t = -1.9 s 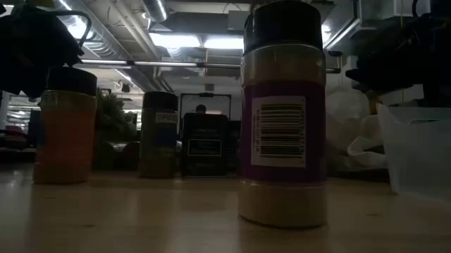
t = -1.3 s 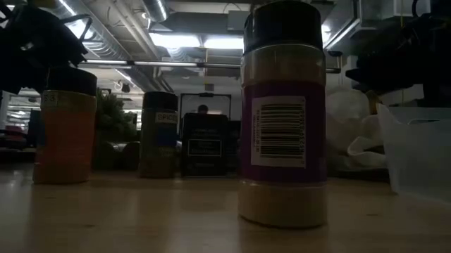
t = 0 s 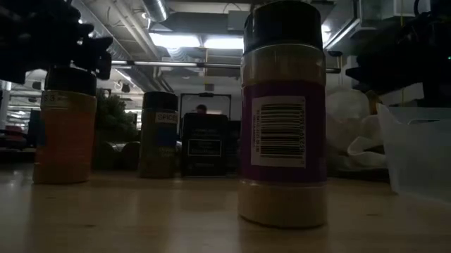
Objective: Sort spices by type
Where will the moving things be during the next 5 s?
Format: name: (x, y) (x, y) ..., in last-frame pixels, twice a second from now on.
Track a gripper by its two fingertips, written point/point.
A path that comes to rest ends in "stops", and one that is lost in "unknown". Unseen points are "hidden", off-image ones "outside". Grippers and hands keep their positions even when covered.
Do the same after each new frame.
robot's left gripper: (110, 40)/(95, 29) outside (133, 31)/(130, 20) (159, 17)/(161, 9) (189, 31)/(195, 23) (192, 87)/(202, 83) (192, 119)/(202, 118) (193, 131)/(204, 131) (202, 138)/(207, 138) (204, 104)/(204, 104) (160, 83)/(160, 83)
robot's right gripper: (358, 61)/(347, 74) (357, 59)/(347, 75) (356, 60)/(347, 76) (354, 62)/(347, 76) (354, 59)/(347, 75) (356, 47)/(347, 64) stops

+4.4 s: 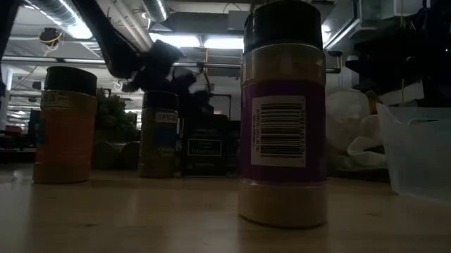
robot's left gripper: (206, 116)/(206, 116) (169, 80)/(169, 80) (141, 111)/(141, 111) (140, 119)/(141, 119) (139, 117)/(147, 118) (143, 96)/(153, 94) (150, 87)/(160, 84) (164, 82)/(172, 78) (177, 79)/(184, 74) (194, 100)/(202, 97) (193, 117)/(202, 116)
robot's right gripper: (355, 49)/(347, 65) (355, 49)/(347, 65) (355, 49)/(347, 65) (355, 49)/(347, 65) (356, 42)/(348, 60) (353, 24)/(346, 42) (311, 38)/(313, 49) (264, 72)/(270, 77) (238, 99)/(247, 100) (226, 122)/(236, 127) (215, 134)/(227, 137)

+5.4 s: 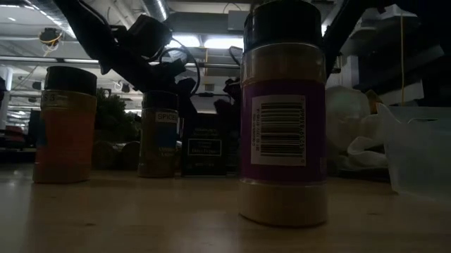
robot's right gripper: (204, 133)/(216, 136) (198, 134)/(208, 136) (214, 105)/(223, 108) (265, 76)/(274, 75) (301, 109)/(312, 106) (309, 132)/(321, 130) (310, 134)/(323, 132) (312, 136)/(325, 134) (315, 140)/(329, 137) (317, 137)/(330, 134) (319, 141)/(332, 140)

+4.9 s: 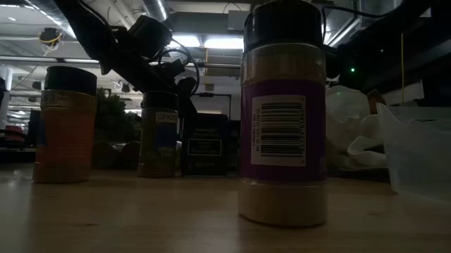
robot's left gripper: (189, 118)/(198, 117) (189, 118)/(198, 117) (189, 118)/(198, 117) (189, 118)/(198, 117) (189, 118)/(198, 117) (189, 98)/(198, 96) (185, 99)/(194, 97) (192, 99)/(199, 94) (192, 88)/(199, 79) (166, 93)/(179, 82) (163, 117)/(180, 108)
robot's right gripper: (316, 140)/(329, 139) (320, 143)/(333, 142) (327, 138)/(339, 136) (324, 136)/(335, 134) (327, 137)/(334, 133) (326, 137)/(336, 133) (319, 117)/(329, 113) (291, 93)/(299, 99) (280, 83)/(286, 92) (274, 78)/(280, 87) (274, 78)/(280, 87)

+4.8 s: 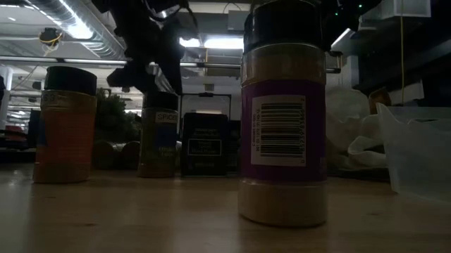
robot's left gripper: (164, 108)/(180, 98) (160, 135)/(178, 128) (166, 150)/(184, 145) (166, 150)/(183, 145) (174, 150)/(191, 143) (175, 150)/(193, 143) (176, 152)/(195, 145) (182, 163)/(201, 156) (178, 165)/(196, 156) (175, 168)/(193, 160) (187, 155)/(202, 145)

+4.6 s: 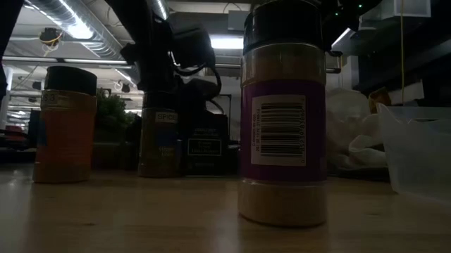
robot's left gripper: (176, 167)/(194, 159) (197, 144)/(211, 133) (238, 99)/(247, 88) (252, 66)/(260, 56) (254, 58)/(261, 48) (252, 60)/(263, 46) (244, 79)/(256, 65) (241, 84)/(253, 71) stops
robot's right gripper: (275, 78)/(281, 88) (275, 76)/(278, 85) (274, 72)/(275, 83) (259, 45)/(258, 60) (251, 25)/(250, 40) (251, 27)/(250, 40) (263, 45)/(266, 55) (288, 93)/(295, 98) (301, 118)/(310, 120) (305, 124)/(314, 125) (305, 124)/(315, 125)

